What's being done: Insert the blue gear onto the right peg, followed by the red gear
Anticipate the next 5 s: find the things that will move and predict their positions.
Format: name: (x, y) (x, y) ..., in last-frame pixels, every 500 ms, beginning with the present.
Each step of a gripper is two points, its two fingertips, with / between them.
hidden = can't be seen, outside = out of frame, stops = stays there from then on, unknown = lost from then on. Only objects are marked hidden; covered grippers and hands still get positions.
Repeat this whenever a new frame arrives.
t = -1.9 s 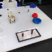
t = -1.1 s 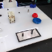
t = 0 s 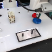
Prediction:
blue gear: (37, 21) (37, 21) (37, 21) (37, 21) (37, 21) (39, 20) (40, 19) (41, 17) (40, 18) (39, 21) (37, 25)
gripper: (37, 19)/(50, 18) (34, 24)/(46, 23) (32, 25)/(44, 24) (30, 24)/(43, 23) (30, 24)/(42, 23) (33, 24)/(41, 23) (34, 22)/(42, 21) (35, 19)/(44, 18) (33, 19)/(43, 18) (30, 22)/(42, 21) (27, 27)/(40, 26)

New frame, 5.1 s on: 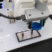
blue gear: (37, 26) (34, 29) (33, 30) (33, 30) (33, 30) (33, 29) (33, 29) (33, 31) (33, 32) (32, 33) (32, 33)
gripper: (27, 29)/(39, 27) (24, 33)/(36, 31) (23, 33)/(36, 32) (23, 33)/(35, 32) (23, 33)/(35, 32) (23, 33)/(35, 31) (23, 32)/(36, 30) (23, 34)/(35, 33) (22, 37)/(34, 35) (22, 37)/(34, 36) (23, 36)/(37, 34)

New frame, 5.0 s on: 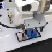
red gear: hidden hidden hidden hidden (35, 15) (35, 15) (35, 15) (36, 14) (38, 12) (39, 10) (39, 9)
gripper: (23, 36)/(37, 34) (24, 29)/(41, 27) (25, 21)/(40, 19) (28, 16)/(41, 15) (29, 15)/(41, 14) (28, 18)/(39, 17) (28, 19)/(39, 18) (31, 18)/(36, 18) (33, 15)/(38, 14) (34, 11)/(40, 10) (34, 9)/(41, 9)

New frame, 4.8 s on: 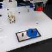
red gear: (39, 9) (40, 8) (41, 11) (40, 16) (39, 22) (37, 26) (35, 28) (34, 29) (35, 28) (34, 29) (34, 29)
gripper: (34, 10)/(40, 9) (34, 9)/(41, 8) (34, 11)/(42, 10) (34, 16)/(43, 15) (32, 23)/(41, 22) (29, 28)/(38, 28) (26, 31)/(35, 30) (25, 33)/(34, 32) (27, 31)/(35, 31) (26, 32)/(35, 32) (26, 32)/(35, 31)

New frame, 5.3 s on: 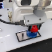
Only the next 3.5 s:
red gear: (34, 29) (34, 29) (34, 29) (34, 29) (34, 28) (34, 29) (33, 31) (33, 32)
gripper: (26, 32)/(35, 31) (26, 31)/(35, 30) (25, 32)/(34, 31) (25, 32)/(34, 32) (26, 31)/(34, 30) (26, 31)/(34, 30) (24, 35)/(33, 34) (24, 36)/(33, 35)

